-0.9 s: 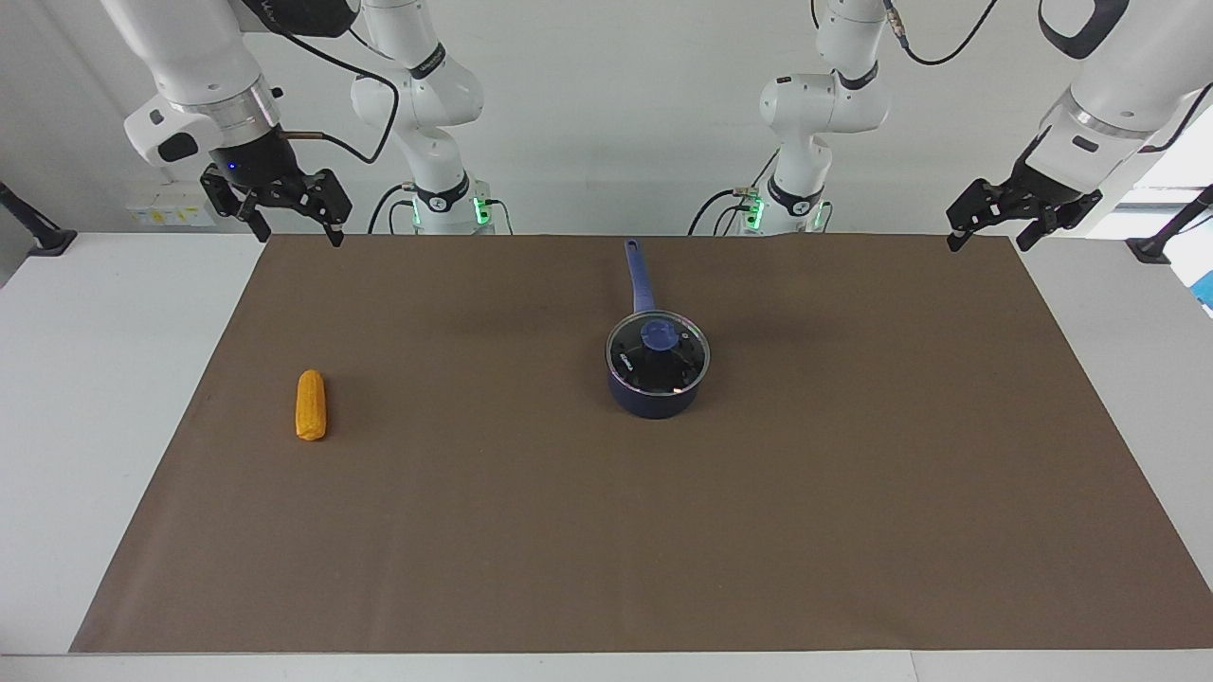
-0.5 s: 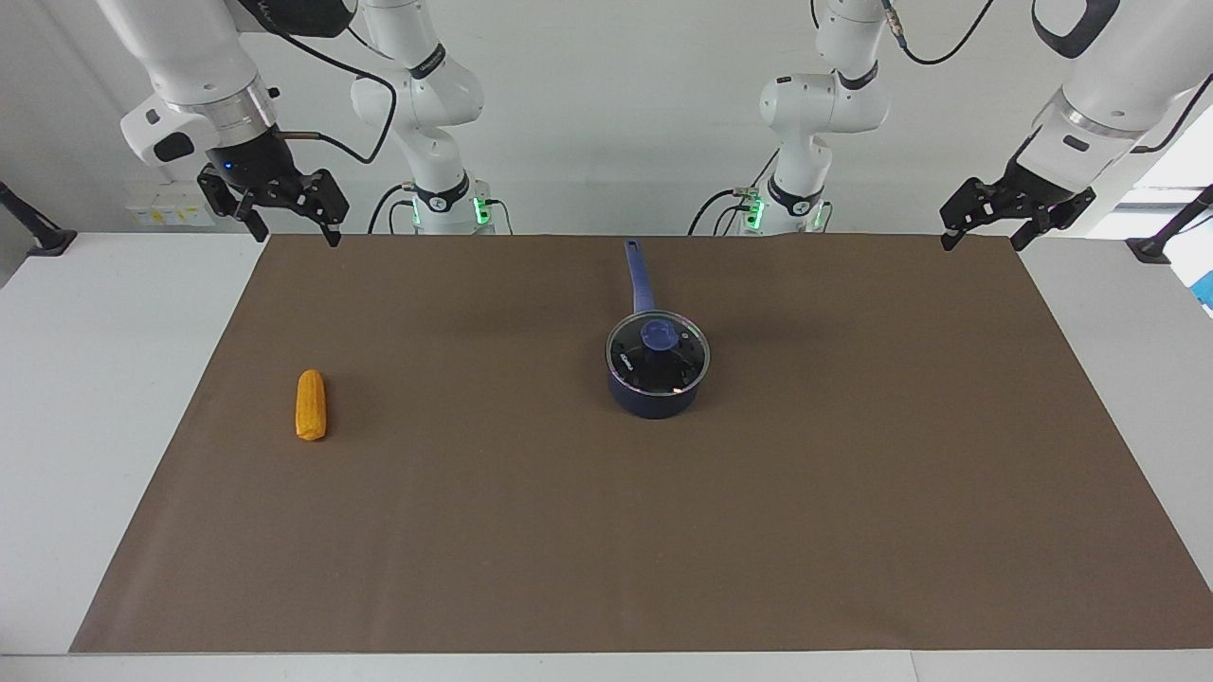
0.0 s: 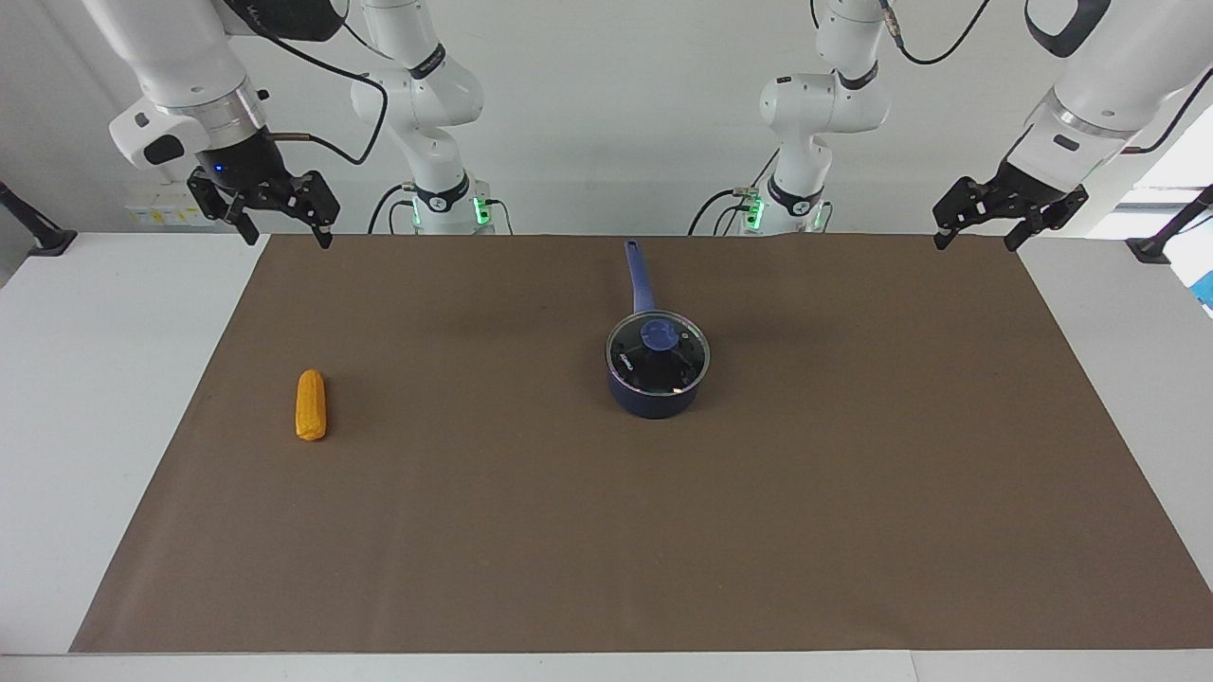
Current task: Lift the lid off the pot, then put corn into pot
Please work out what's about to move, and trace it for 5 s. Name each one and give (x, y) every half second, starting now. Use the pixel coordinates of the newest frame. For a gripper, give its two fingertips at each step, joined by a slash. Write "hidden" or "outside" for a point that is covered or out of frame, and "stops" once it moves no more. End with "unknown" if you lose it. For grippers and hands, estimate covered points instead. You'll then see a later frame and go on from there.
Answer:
yellow corn cob: (311, 405) (311, 405) (311, 405) (311, 405) (311, 405) (309, 404) (307, 402) (343, 377) (427, 364) (531, 354) (636, 345)
glass lid with blue knob: (658, 350) (658, 350) (658, 350) (658, 350) (658, 350) (657, 350) (656, 350) (714, 352) (804, 372) (853, 382) (890, 388)
robot's left gripper: (945, 244)/(1010, 244) (917, 250)/(982, 253) (801, 286)/(864, 290) (704, 314)/(762, 316) (637, 344)/(690, 343) (634, 342)/(679, 339) (644, 342)/(674, 340) (702, 334)/(734, 331) (795, 362)/(827, 355) (869, 383)/(897, 374) (882, 381)/(920, 371)
robot's right gripper: (256, 240)/(325, 244) (237, 322)/(303, 315) (254, 403)/(314, 389) (275, 422)/(330, 403) (283, 418)/(330, 401) (303, 417)/(324, 410) (297, 410)/(319, 406) (330, 373)/(353, 370) (419, 365)/(443, 363) (536, 348)/(559, 347) (625, 345)/(647, 345)

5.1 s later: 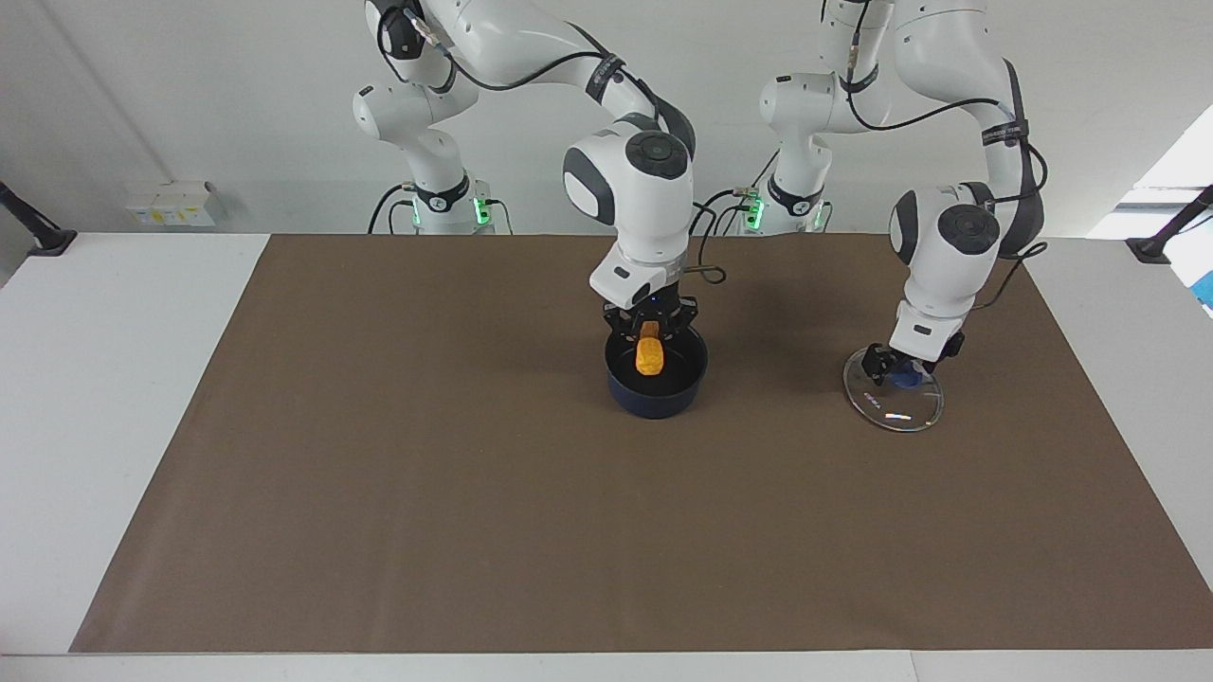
yellow corn cob: (650, 347) (659, 354) (654, 360) (647, 368) stops
robot's left gripper: (881, 383)/(927, 371) (886, 397)/(940, 387) (896, 369)/(954, 369) (919, 305)/(982, 308) (938, 261)/(1004, 265) stops
robot's right gripper: (636, 348)/(658, 347) (647, 358)/(667, 357) (641, 363)/(661, 362) (634, 365)/(670, 363) (616, 367)/(670, 366) (524, 342)/(585, 346) (396, 287)/(463, 291) (307, 226)/(377, 230) (246, 182)/(316, 189) (259, 204)/(327, 209) (262, 209)/(331, 212)

